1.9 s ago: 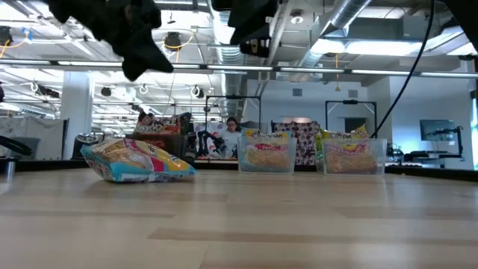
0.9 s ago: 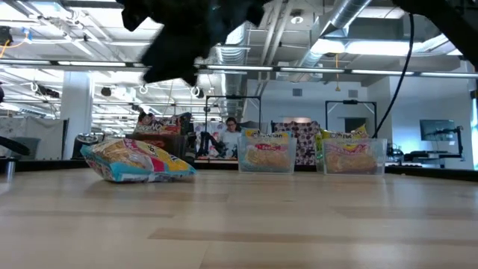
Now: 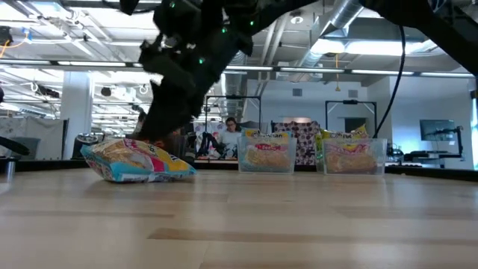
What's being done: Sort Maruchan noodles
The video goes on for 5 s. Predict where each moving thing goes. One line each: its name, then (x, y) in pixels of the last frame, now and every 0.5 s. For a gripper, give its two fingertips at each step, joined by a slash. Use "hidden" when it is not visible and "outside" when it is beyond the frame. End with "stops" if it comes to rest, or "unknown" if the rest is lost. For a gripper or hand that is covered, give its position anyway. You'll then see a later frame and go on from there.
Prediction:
blue and yellow Maruchan noodle packet: (137, 161) (142, 163) (152, 159) (203, 123) (230, 112) (249, 110) (268, 109) (264, 119) (267, 125) (270, 132) (270, 135)
robot's left gripper: outside (171, 2)/(171, 2) (171, 3)/(171, 3) (168, 7)/(168, 7) (164, 14)/(164, 14) (163, 15)/(163, 15) stops
robot's right gripper: (139, 129)/(149, 134) (140, 166)/(153, 168) (146, 157)/(146, 158) (201, 114)/(201, 114) (244, 96)/(244, 95) (265, 99)/(264, 99) (274, 104)/(274, 104) (269, 120)/(269, 120) (268, 121)/(267, 121) (270, 128)/(270, 127) (267, 129)/(265, 128)

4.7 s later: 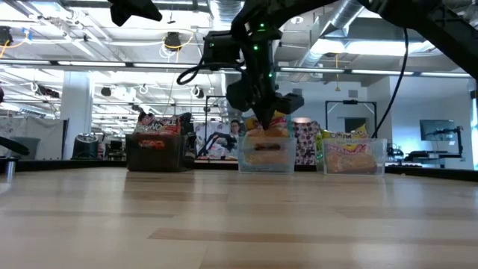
robot's right gripper: (267, 127)/(265, 126) (268, 129)/(265, 128) (270, 130)/(264, 127) (268, 120)/(264, 117) (268, 102)/(266, 101) (273, 89)/(274, 92) (274, 89)/(276, 94) (274, 106)/(278, 112) (277, 122)/(281, 127) (278, 124)/(278, 124) (279, 122)/(279, 122)

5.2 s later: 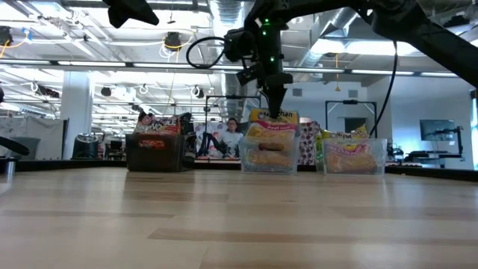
robot's left gripper: (158, 22)/(158, 22) (158, 22)/(158, 22) (158, 22)/(158, 22) (158, 22)/(158, 22) (160, 26)/(160, 26) (165, 38)/(165, 38) (165, 37)/(165, 37) (165, 37)/(165, 37) (165, 37)/(165, 37) (164, 37)/(164, 37) (156, 43)/(156, 42)
robot's right gripper: (277, 117)/(277, 117) (280, 124)/(280, 124) (278, 122)/(277, 122) (276, 112)/(273, 109) (261, 107)/(260, 107) (248, 115)/(248, 115) (250, 123)/(251, 122) (256, 136)/(257, 135) (249, 135)/(250, 134) (262, 125)/(263, 126) (259, 107)/(260, 108)

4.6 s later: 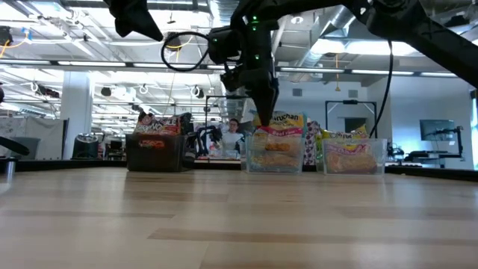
robot's left gripper: (162, 39)/(162, 39) (153, 43)/(153, 41) (136, 18)/(135, 15) (76, 46)/(74, 39) (23, 4)/outside outside outside outside outside outside outside
robot's right gripper: (265, 125)/(267, 125) (259, 99)/(260, 101) (256, 61)/(257, 65) (261, 42)/(262, 48) (263, 36)/(264, 43) (265, 30)/(267, 37) (262, 23)/(266, 31) (259, 23)/(263, 31) (259, 24)/(263, 31) (256, 20)/(260, 28) outside/(247, 12)

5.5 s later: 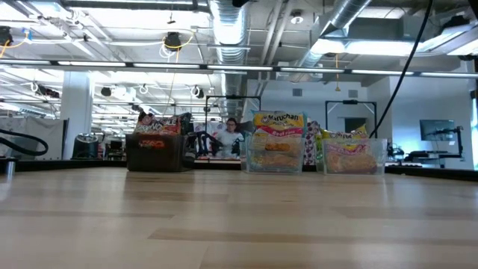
green and yellow Maruchan noodle packet: hidden hidden hidden (39, 93) (97, 96) (160, 97) (188, 86) (208, 77) (215, 70) (219, 66) (223, 61)
robot's left gripper: outside outside outside outside (104, 85)/(104, 85) (168, 84)/(168, 84) (196, 74)/(196, 74) (209, 64)/(209, 64) (216, 56)/(216, 56) (220, 48)/(220, 48) (227, 41)/(227, 41)
robot's right gripper: outside/(240, 6) outside/(240, 6) outside/(223, 8) outside outside outside (254, 11)/(262, 30) (245, 28)/(255, 49) (234, 25)/(246, 48) (234, 25)/(246, 47) (234, 29)/(245, 46)

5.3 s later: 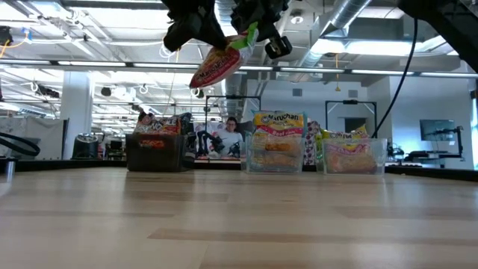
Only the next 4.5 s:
green and yellow Maruchan noodle packet: (225, 59) (227, 62) (242, 66) (271, 68) (294, 63) (331, 75) (361, 104) (354, 114) (346, 130) (356, 138)
robot's left gripper: (227, 43)/(227, 43) (229, 46)/(229, 47) (227, 37)/(228, 44) (198, 15)/(199, 19) (171, 34)/(172, 37) stops
robot's right gripper: (238, 36)/(242, 41) (240, 39)/(242, 42) (245, 36)/(247, 40) (272, 39)/(273, 42) (291, 21)/(292, 23) (336, 54)/(337, 56) (369, 91)/(369, 92) (360, 101)/(360, 102) (350, 115)/(350, 115) (368, 125)/(368, 126)

